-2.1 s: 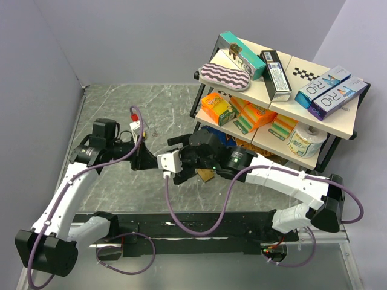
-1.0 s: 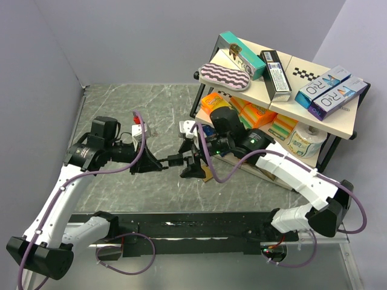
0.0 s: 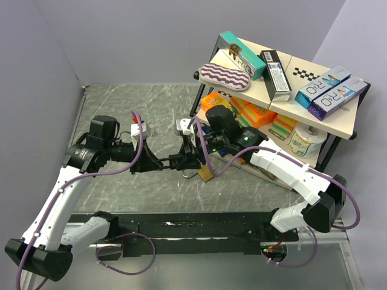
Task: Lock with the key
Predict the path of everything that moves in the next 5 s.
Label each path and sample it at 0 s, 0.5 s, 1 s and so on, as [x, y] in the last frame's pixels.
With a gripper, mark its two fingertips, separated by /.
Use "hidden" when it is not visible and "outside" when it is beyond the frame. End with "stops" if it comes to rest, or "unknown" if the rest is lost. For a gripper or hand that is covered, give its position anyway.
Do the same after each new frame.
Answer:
black padlock: [174, 161] [174, 163] [178, 165] [180, 162] [182, 158] stops
robot's left gripper: [163, 166]/[163, 166] [163, 167]/[163, 167] [169, 170]/[170, 171] [171, 167]/[171, 167] [172, 163]/[172, 164] [173, 162]/[173, 162] [172, 161]/[172, 162] [171, 159]/[171, 160] [173, 160]/[173, 160] [174, 160]/[174, 160] [178, 161]/[178, 162]
robot's right gripper: [176, 169]/[175, 161] [176, 170]/[174, 163] [179, 173]/[178, 166] [180, 171]/[177, 155] [182, 174]/[178, 158] [181, 172]/[178, 161] [181, 175]/[176, 162] [186, 173]/[182, 157] [183, 166]/[182, 157] [182, 165]/[181, 158] [181, 166]/[179, 160]

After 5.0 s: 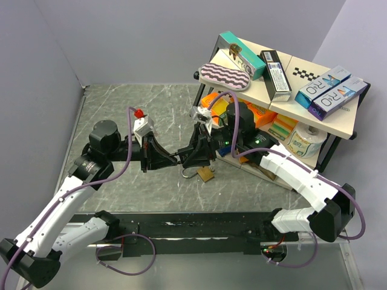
black padlock: [183, 156] [182, 157] [180, 160] [174, 165] [172, 164] [170, 160] [138, 128] [121, 125] [121, 131] [123, 136] [130, 150]
black-headed key bunch: hidden hidden [193, 161] [189, 165] [191, 168] [199, 169] [182, 171] [157, 163] [157, 163] [159, 155] [160, 155]
robot's left gripper: [178, 161]/[178, 162] [183, 161]/[183, 162] [176, 161]/[176, 161] [166, 169]/[166, 169] [166, 169]/[166, 169] [163, 165]/[163, 166] [136, 127]/[137, 127] [119, 130]/[120, 129] [121, 137]/[121, 137] [121, 141]/[122, 140] [124, 151]/[125, 151]
robot's right gripper: [181, 166]/[179, 160] [181, 167]/[179, 161] [182, 175]/[179, 160] [189, 177]/[187, 163] [187, 167]/[187, 167] [203, 168]/[203, 168] [186, 173]/[186, 173] [156, 163]/[156, 163] [153, 158]/[153, 158] [154, 154]/[160, 147] [152, 162]/[156, 149]

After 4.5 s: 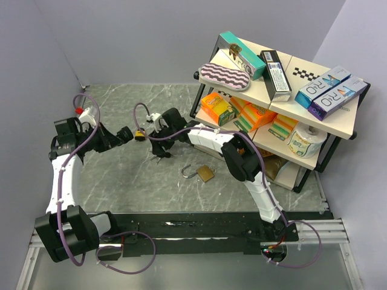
black padlock: [123, 136] [130, 152] [140, 162] [145, 164] [147, 162] [144, 138] [140, 135] [138, 138] [133, 141] [133, 150] [139, 159]
robot's left gripper: [121, 141]/[122, 141] [125, 152]/[125, 152] [136, 165]/[136, 166] [139, 165]/[139, 165] [137, 154]/[142, 168] [122, 136]/[132, 132] [129, 139]/[135, 128] [134, 138]/[138, 129] [133, 143]/[138, 135] [132, 158]/[141, 154] [134, 162]/[145, 159]
robot's right gripper: [153, 154]/[160, 146] [152, 162]/[155, 148] [149, 168]/[147, 151] [150, 171]/[149, 164] [150, 171]/[150, 165] [149, 148]/[151, 143] [136, 144]/[140, 139] [133, 145]/[137, 140] [130, 151]/[139, 137] [159, 177]/[164, 158] [175, 185]/[179, 166]

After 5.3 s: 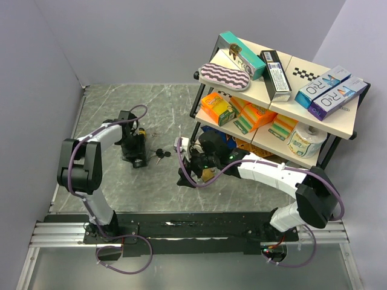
brass padlock: [201, 173] [201, 173] [201, 173] [201, 173] [201, 173] [201, 173] [199, 174] [193, 176] [185, 172] [177, 167] [174, 171]
robot's left gripper: [135, 162]/[145, 160] [132, 162]/[146, 160] [128, 147]/[147, 144] [125, 137]/[140, 134] [122, 137]/[137, 133] [122, 137]/[137, 133] [121, 135]/[136, 131] [109, 121]/[127, 120] [126, 129]/[139, 139] [147, 162]/[151, 183] [155, 160]/[157, 178]
robot's right gripper: [178, 183]/[182, 165] [179, 183]/[183, 165] [194, 182]/[196, 164] [209, 180]/[200, 163] [207, 177]/[196, 161] [209, 183]/[198, 168] [208, 182]/[200, 170] [203, 186]/[195, 175] [197, 185]/[190, 172] [185, 176]/[179, 162] [184, 182]/[178, 168]

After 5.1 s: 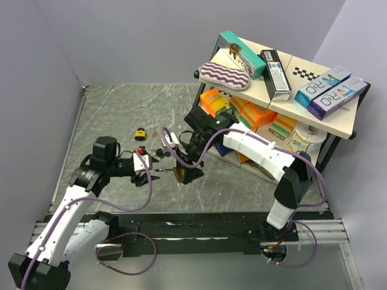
brass padlock: [174, 173] [174, 173] [169, 172] [173, 161] [176, 152] [176, 151] [175, 151] [174, 153] stops
robot's left gripper: [158, 162]/[160, 177] [165, 167]/[166, 172] [163, 169]/[163, 170] [166, 158]/[166, 158] [167, 152]/[167, 152] [167, 150]/[167, 150] [166, 148]/[166, 148] [163, 144]/[166, 154] [164, 158]/[165, 166] [165, 157]/[165, 166] [165, 162]/[165, 166]
robot's right gripper: [184, 183]/[177, 169] [183, 184]/[177, 171] [182, 180]/[176, 163] [194, 173]/[189, 151] [186, 164]/[184, 150] [179, 160]/[178, 152] [175, 155]/[174, 153] [176, 159]/[175, 157] stops

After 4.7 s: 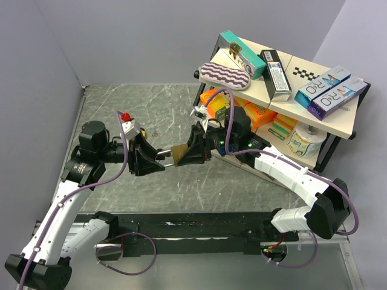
brass padlock: [174, 156] [174, 155] [175, 154] [175, 155] [173, 157] [171, 158] [170, 160] [167, 157] [164, 151] [155, 140] [140, 138]
robot's left gripper: [164, 158]/[165, 167] [166, 163]/[166, 164] [169, 165]/[169, 165] [172, 166]/[172, 166] [175, 168]/[174, 168] [169, 166]/[169, 167] [163, 168]/[163, 168] [162, 169]/[162, 170] [160, 169]/[161, 170] [152, 146]/[152, 147] [129, 142]/[129, 142]
robot's right gripper: [177, 162]/[176, 160] [176, 161]/[176, 158] [176, 162]/[176, 158] [176, 163]/[176, 160] [177, 166]/[175, 162] [177, 166]/[176, 161] [183, 166]/[182, 158] [186, 165]/[185, 161] [193, 161]/[192, 157] [179, 171]/[179, 166] [157, 179]/[159, 176]

